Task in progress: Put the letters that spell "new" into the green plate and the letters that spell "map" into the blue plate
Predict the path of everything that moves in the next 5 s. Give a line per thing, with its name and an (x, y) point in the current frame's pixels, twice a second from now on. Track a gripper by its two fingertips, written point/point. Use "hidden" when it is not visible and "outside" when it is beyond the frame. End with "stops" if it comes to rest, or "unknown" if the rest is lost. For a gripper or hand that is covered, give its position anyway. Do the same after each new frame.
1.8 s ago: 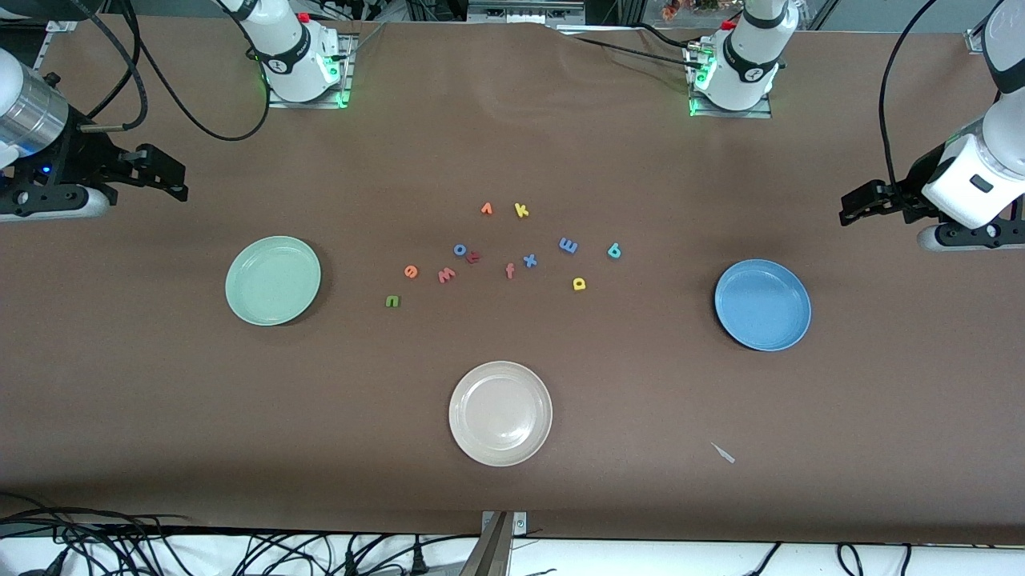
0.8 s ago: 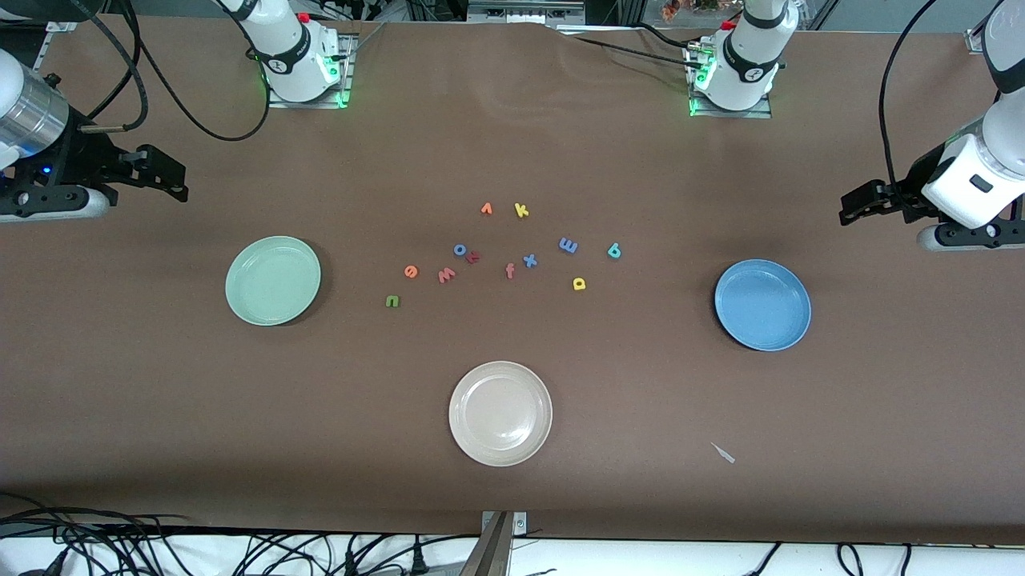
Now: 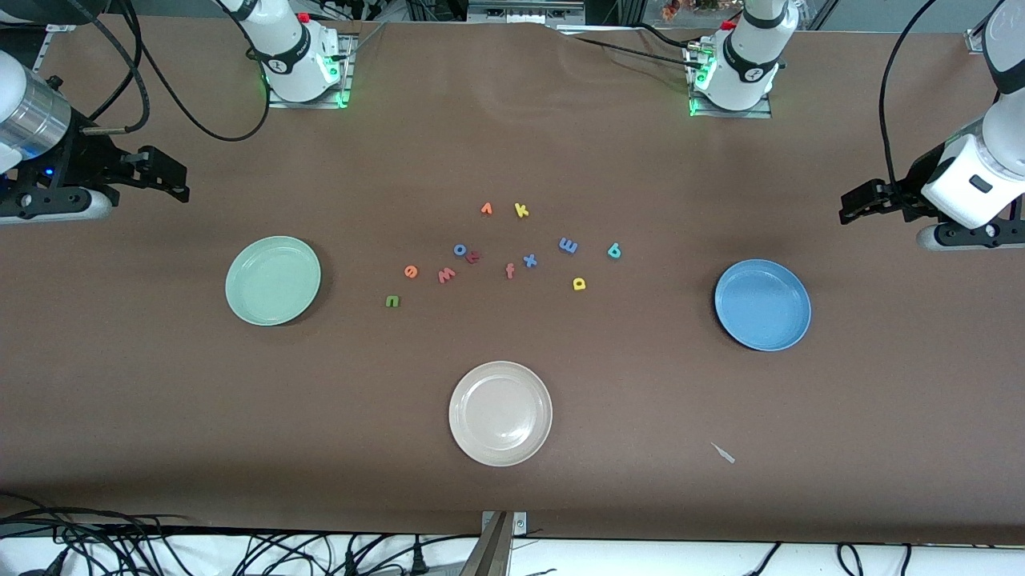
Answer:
robot's left gripper: (844, 216)/(906, 211) (844, 215)/(906, 211) (843, 215)/(905, 210) (843, 215)/(905, 210) (843, 214)/(904, 209) (843, 214)/(904, 209) (847, 213)/(909, 208) (860, 206)/(925, 201) (857, 203)/(922, 198) (784, 239)/(840, 240) (662, 283)/(710, 282)

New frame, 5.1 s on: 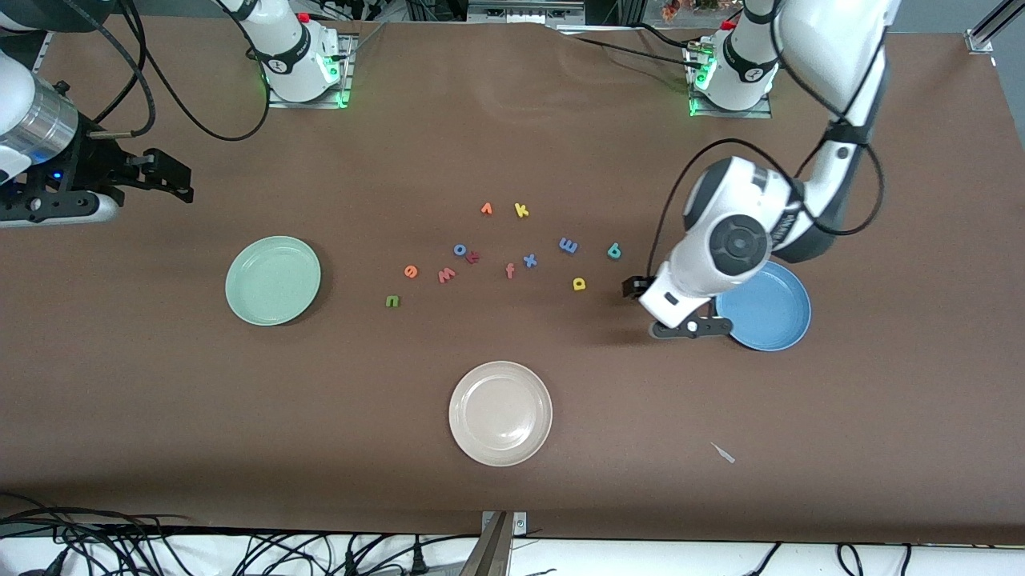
yellow letter a: (578, 283) (578, 283) hidden hidden hidden hidden hidden (730, 298) stops
robot's left gripper: (639, 288)/(686, 285) (579, 280)/(619, 269) (565, 275)/(600, 265) (573, 277)/(589, 273) (589, 276)/(600, 273) (684, 281)/(698, 282) (748, 284)/(761, 288) (730, 278)/(766, 286) (634, 265)/(678, 264) (598, 246)/(639, 243) (595, 235)/(627, 233)
robot's right gripper: (126, 200)/(189, 197) (156, 223)/(215, 221) (240, 259)/(294, 263) (312, 279)/(359, 285) (352, 282)/(395, 287) (361, 297)/(403, 300) (372, 299)/(410, 301) (386, 300)/(407, 300) (392, 300)/(403, 301) (391, 301)/(402, 301) (343, 305)/(356, 304)

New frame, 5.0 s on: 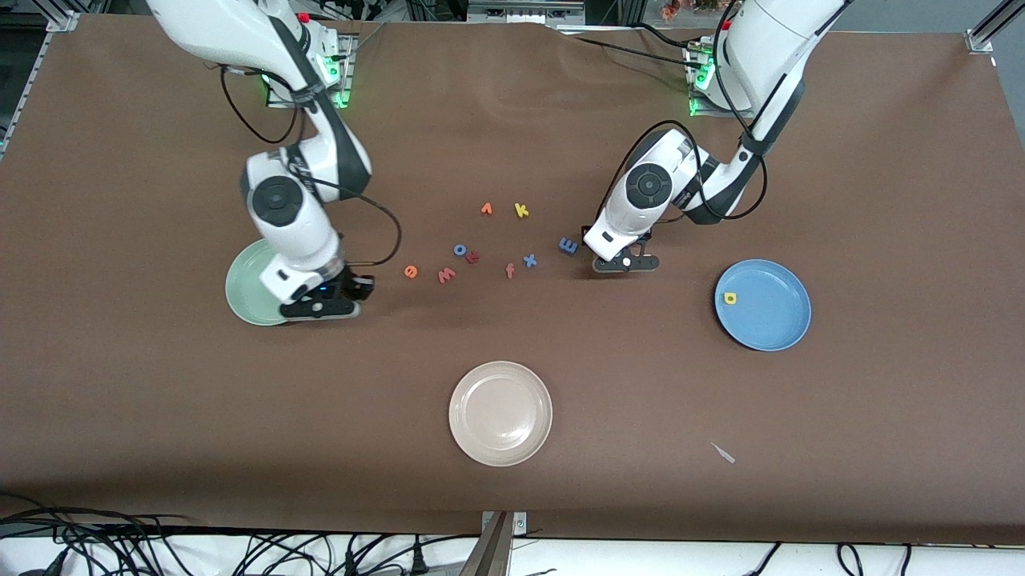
robot's left gripper: (595, 235)/(627, 233) (607, 237)/(620, 236) (641, 239)/(645, 239) (677, 251)/(682, 252) (767, 270)/(773, 272) (734, 280)/(765, 288) (637, 270)/(681, 267) (572, 239)/(613, 234) (554, 230)/(593, 226) (556, 235)/(589, 231) (563, 237)/(581, 235)
robot's right gripper: (342, 305)/(355, 304) (270, 292)/(283, 291) (259, 261)/(275, 260) (277, 255)/(312, 257) (355, 251)/(390, 256) (384, 263)/(416, 270) (391, 270)/(420, 278) (400, 274)/(415, 278) (397, 277)/(408, 280) (295, 286)/(309, 286) (266, 268)/(285, 267)

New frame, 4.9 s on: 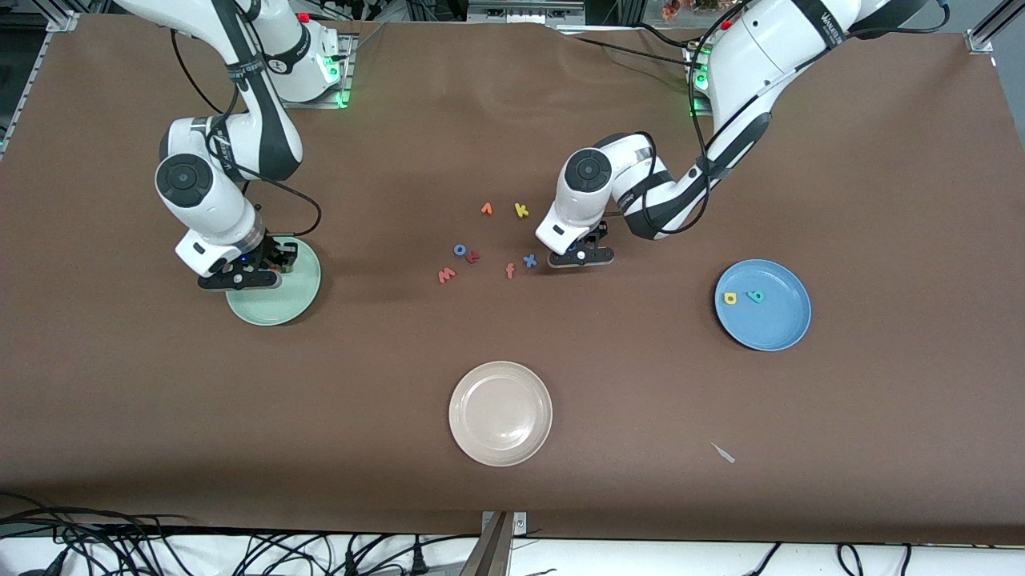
robot's left gripper: (563, 237)/(581, 235) (572, 242)/(590, 240) (669, 262)/(689, 264) (750, 267)/(769, 275) (777, 269)/(820, 284) (818, 270)/(869, 283) (859, 265)/(912, 263) (881, 236)/(946, 235) (864, 222)/(928, 223) (864, 218)/(930, 219) (857, 218)/(920, 219)
robot's right gripper: (266, 269)/(282, 269) (262, 267)/(301, 266) (347, 257)/(386, 264) (412, 255)/(444, 273) (426, 269)/(455, 290) (430, 273)/(451, 289) (431, 274)/(451, 289) (438, 274)/(458, 290) (444, 280)/(453, 287) (416, 280)/(427, 286) (320, 284)/(334, 285)

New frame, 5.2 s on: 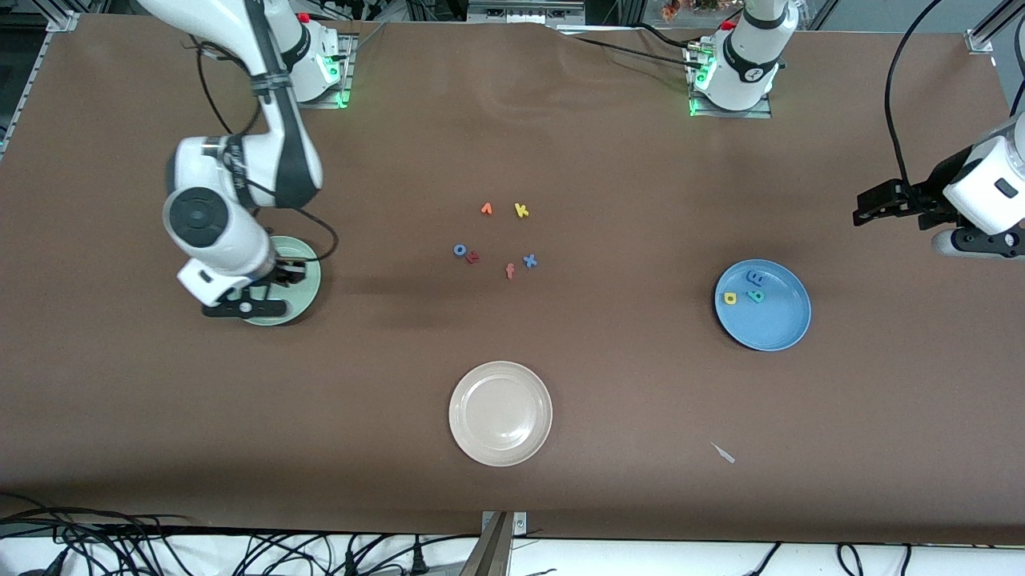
robot's right gripper: (272, 282)/(287, 282) (225, 271)/(238, 269) (231, 266)/(250, 264) (250, 264)/(281, 264) (222, 258)/(268, 256) (213, 253)/(269, 250) (196, 245)/(253, 240) (142, 215)/(201, 211) (134, 196)/(195, 191) (105, 171)/(168, 168) (88, 167)/(155, 165)

